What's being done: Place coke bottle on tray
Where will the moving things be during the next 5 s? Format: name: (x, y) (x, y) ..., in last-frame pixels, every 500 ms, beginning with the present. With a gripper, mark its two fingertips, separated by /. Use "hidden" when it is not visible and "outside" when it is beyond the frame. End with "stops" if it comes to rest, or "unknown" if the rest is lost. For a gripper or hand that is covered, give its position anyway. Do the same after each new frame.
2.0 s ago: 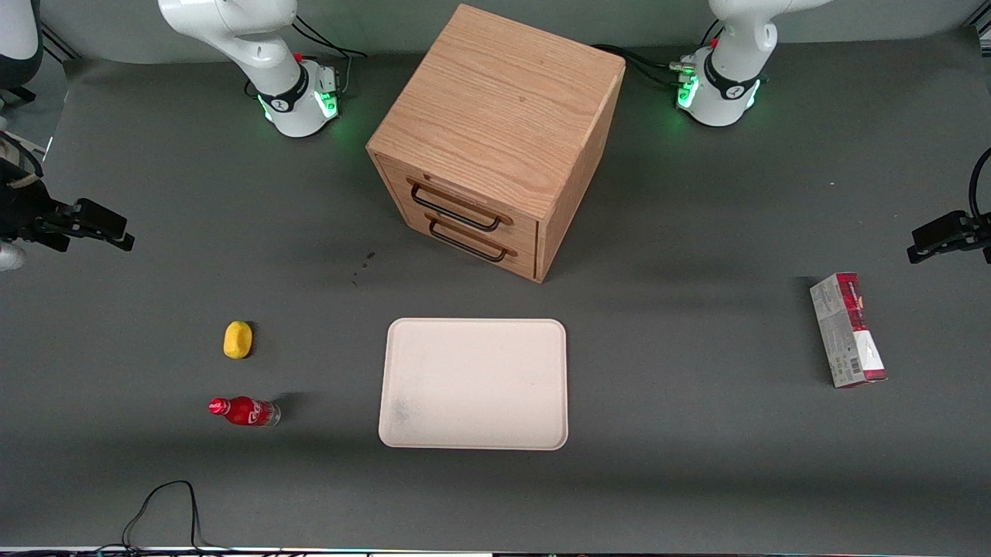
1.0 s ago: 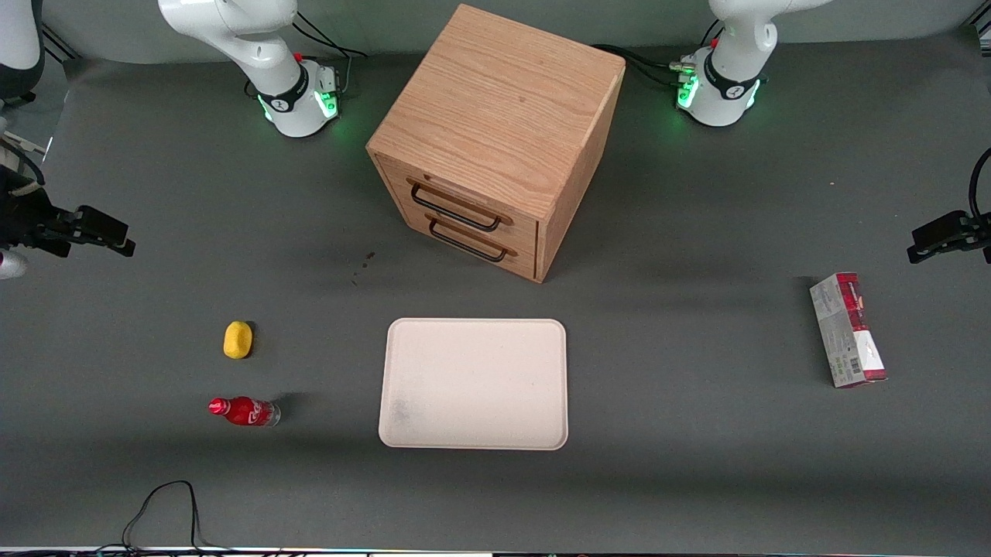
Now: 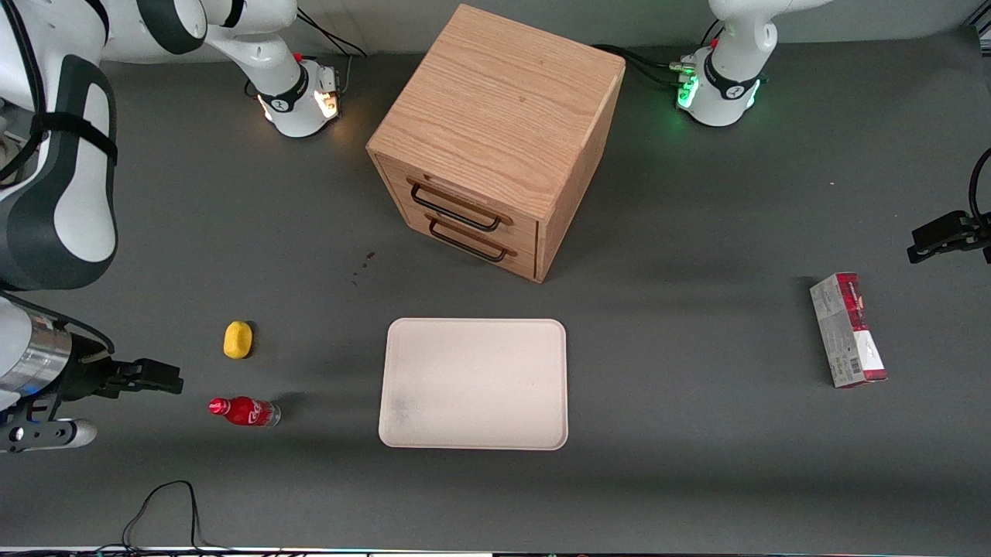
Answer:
red coke bottle: (248, 412) (248, 412) (248, 412) (248, 412) (248, 412) (248, 412) (247, 411) (242, 406) (226, 390) (185, 348) (155, 297)
gripper: (121, 391)/(179, 387) (139, 399)/(193, 396) (179, 407)/(227, 405) (196, 415)/(243, 413) (207, 414)/(252, 412) (222, 411)/(248, 410) (222, 412)/(239, 411) (217, 409)/(234, 408) (198, 391)/(215, 389) (145, 347)/(164, 346) (82, 273)/(105, 271)

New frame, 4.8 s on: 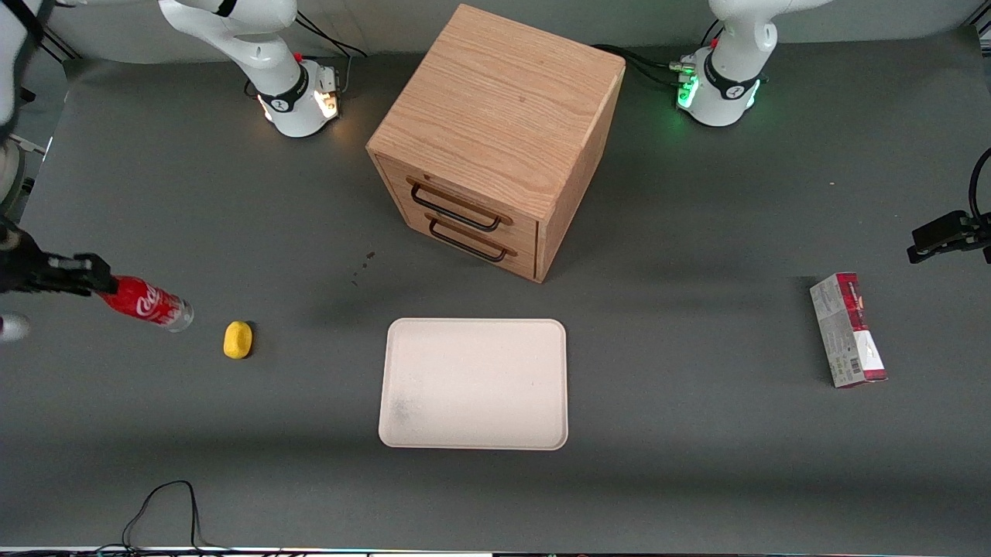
red coke bottle: (144, 302) (181, 290) (295, 310) (354, 312) (385, 350) (395, 388) (398, 396) stops
gripper: (95, 291)/(117, 289) (129, 281)/(152, 276) (269, 298)/(290, 292) (350, 284)/(371, 279) (360, 354)/(379, 350) (378, 387)/(396, 384) (381, 398)/(398, 395) (362, 396)/(404, 390) (290, 313)/(349, 305) (180, 255)/(244, 251) (107, 239)/(169, 236)

